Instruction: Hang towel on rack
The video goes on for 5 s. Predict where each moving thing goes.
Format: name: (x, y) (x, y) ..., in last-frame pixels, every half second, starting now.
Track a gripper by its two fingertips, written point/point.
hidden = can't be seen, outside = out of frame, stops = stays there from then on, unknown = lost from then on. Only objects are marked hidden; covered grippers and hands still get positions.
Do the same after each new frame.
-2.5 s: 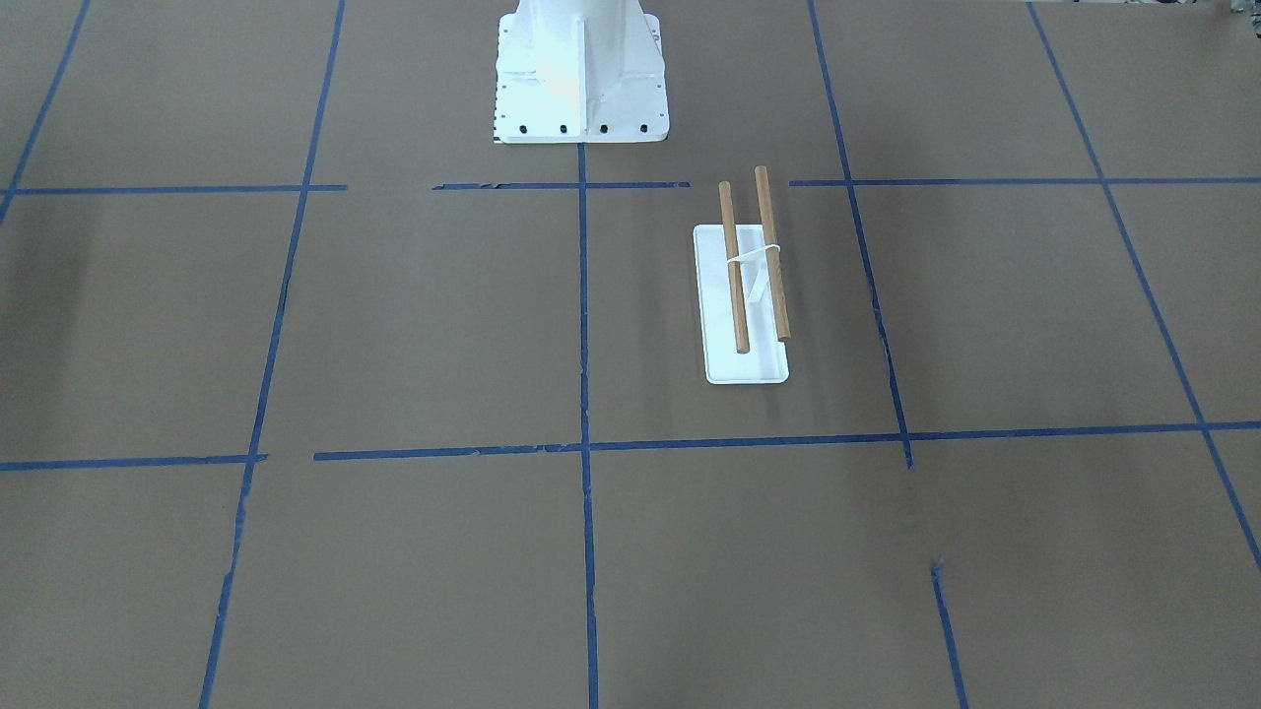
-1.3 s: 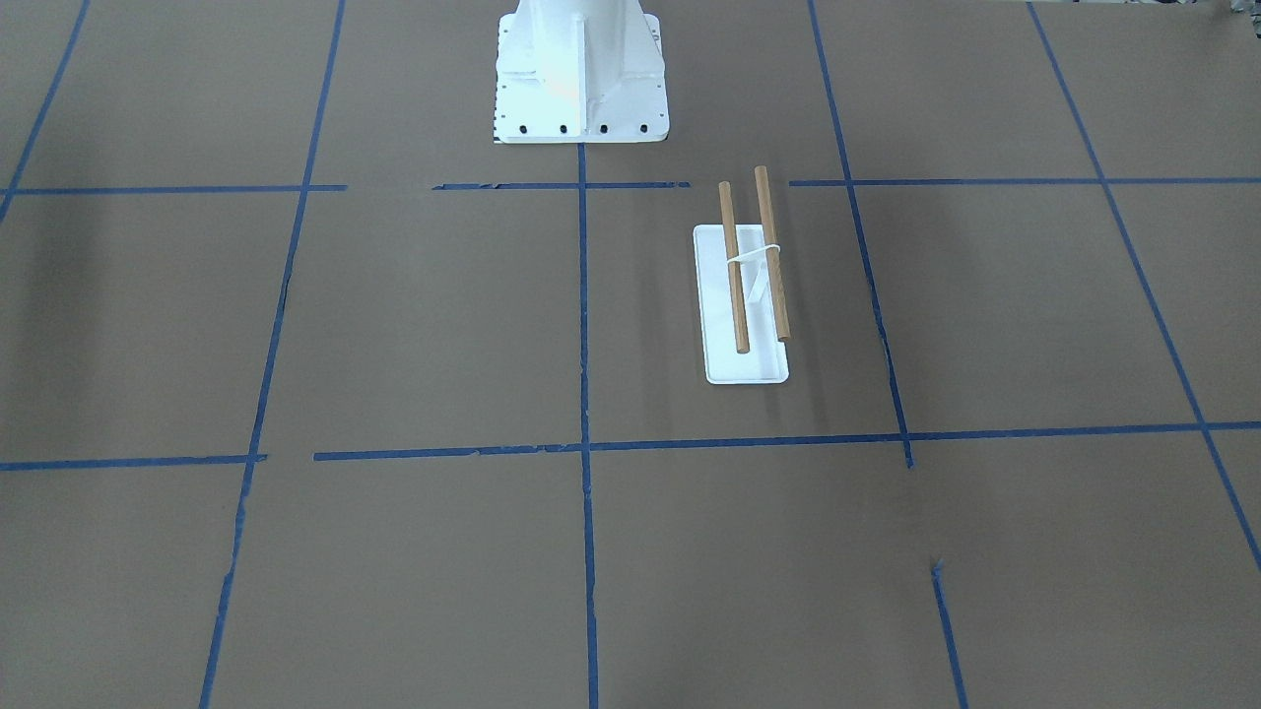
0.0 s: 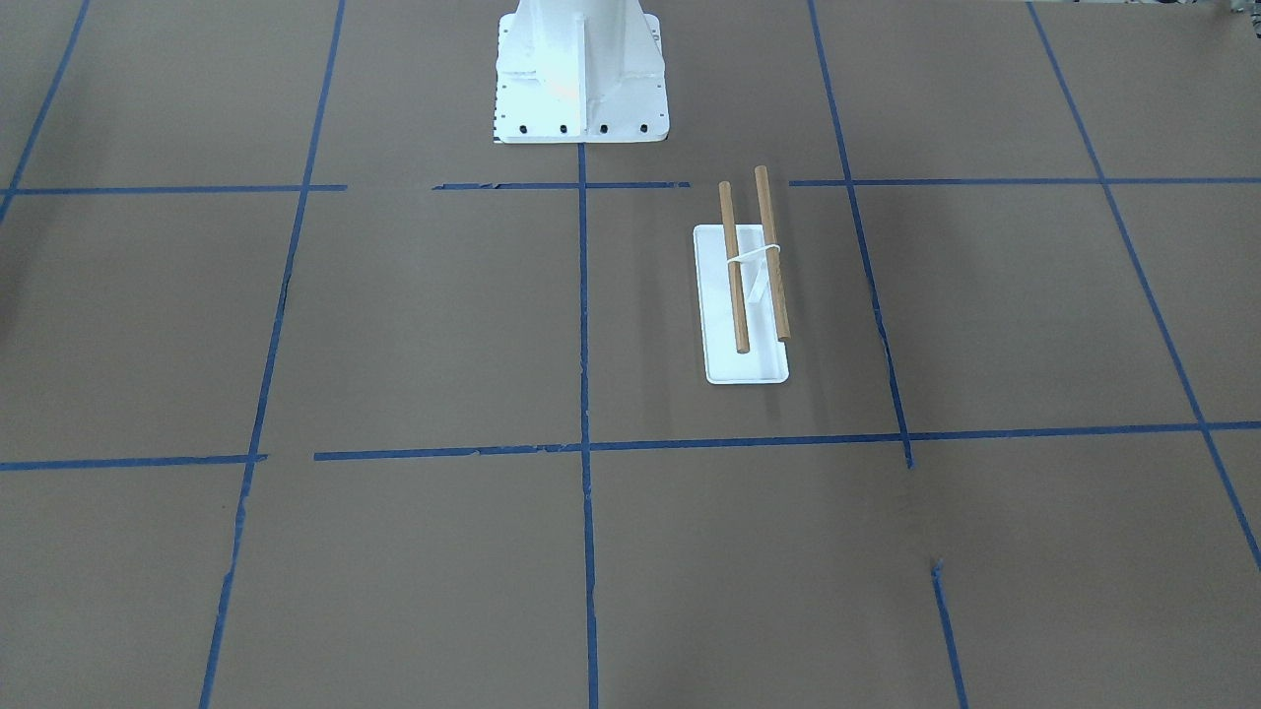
purple towel: hidden hidden hidden (83, 467) (190, 428) (355, 369) (499, 314) (532, 281) (559, 252) (569, 241) (578, 231)
robot's left gripper: outside outside outside outside (1148, 335)/(1068, 315) (876, 298)/(813, 304) (745, 295)/(697, 319) (683, 295)/(636, 321) (657, 282)/(608, 306) (652, 280)/(605, 303) (633, 290)/(614, 299)
robot's right gripper: outside outside outside outside (257, 394)/(256, 395) (412, 338)/(411, 338) (491, 256)/(490, 257) (543, 218)/(542, 218) (565, 193)/(564, 193) (585, 167)/(585, 168) (587, 164)/(586, 164)

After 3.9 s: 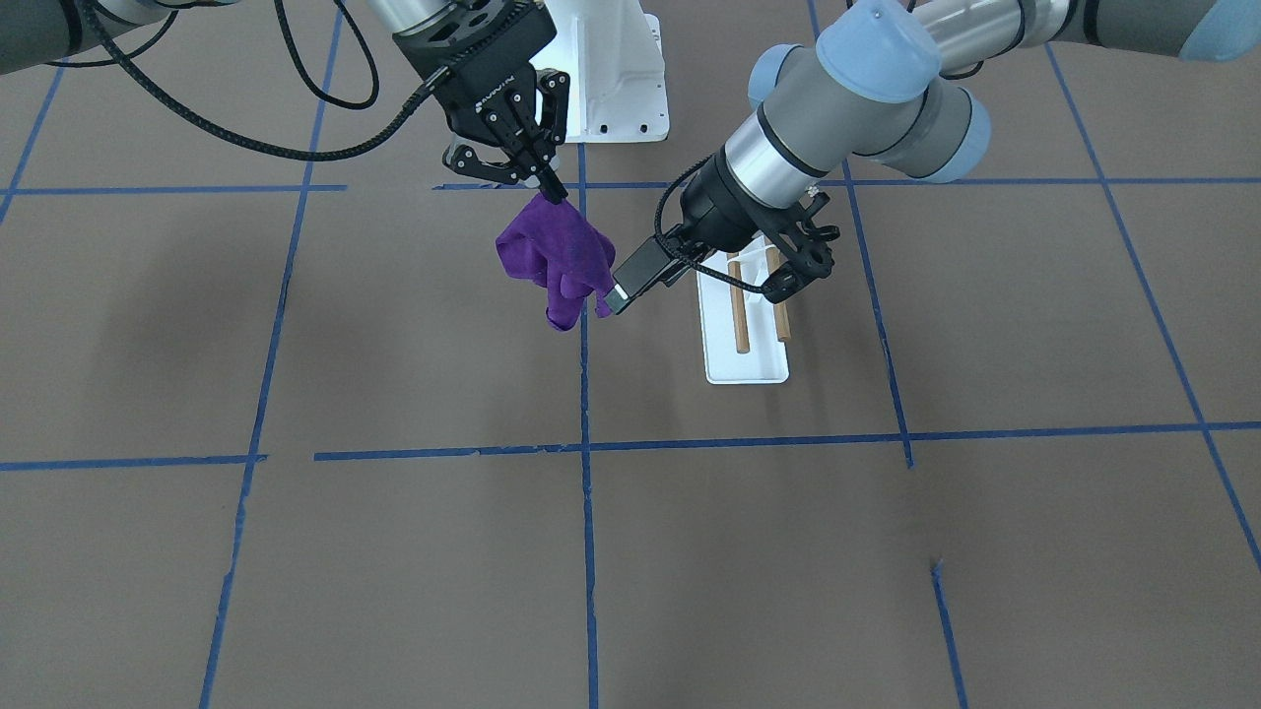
purple towel: (558, 254) (567, 243) (576, 233) (583, 228) (580, 242) (645, 334) (685, 337) (710, 297) (734, 289) (744, 286) (731, 291)
robot's left gripper: (660, 284)/(611, 308) (653, 280)/(604, 303) (639, 287)/(610, 301) (624, 293)/(623, 294) (632, 298)/(632, 298) (659, 297)/(658, 298) (699, 264)/(698, 264) (779, 255)/(778, 256) (854, 272)/(853, 272) (888, 293)/(887, 293) (929, 304)/(895, 309)
robot's right gripper: (561, 197)/(560, 198) (584, 169)/(583, 170) (587, 164)/(586, 164) (584, 165)/(584, 166) (577, 169)/(575, 171) (548, 160)/(499, 201) (450, 218)/(371, 261) (308, 296)/(222, 339) (154, 337)/(61, 389) (57, 349)/outside outside

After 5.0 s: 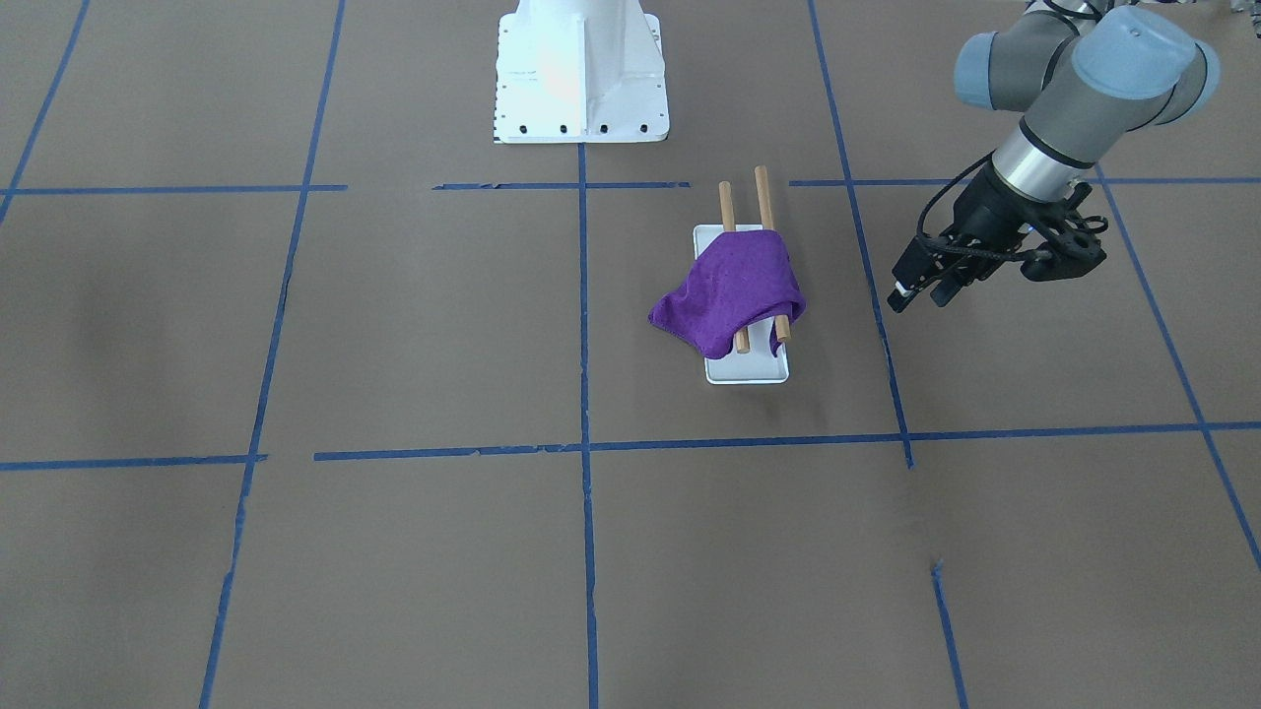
robot's left gripper: (931, 304)/(896, 309) (1047, 307)/(981, 302) (1245, 304)/(1160, 290) outside/(1227, 247) outside/(1244, 235) outside stops

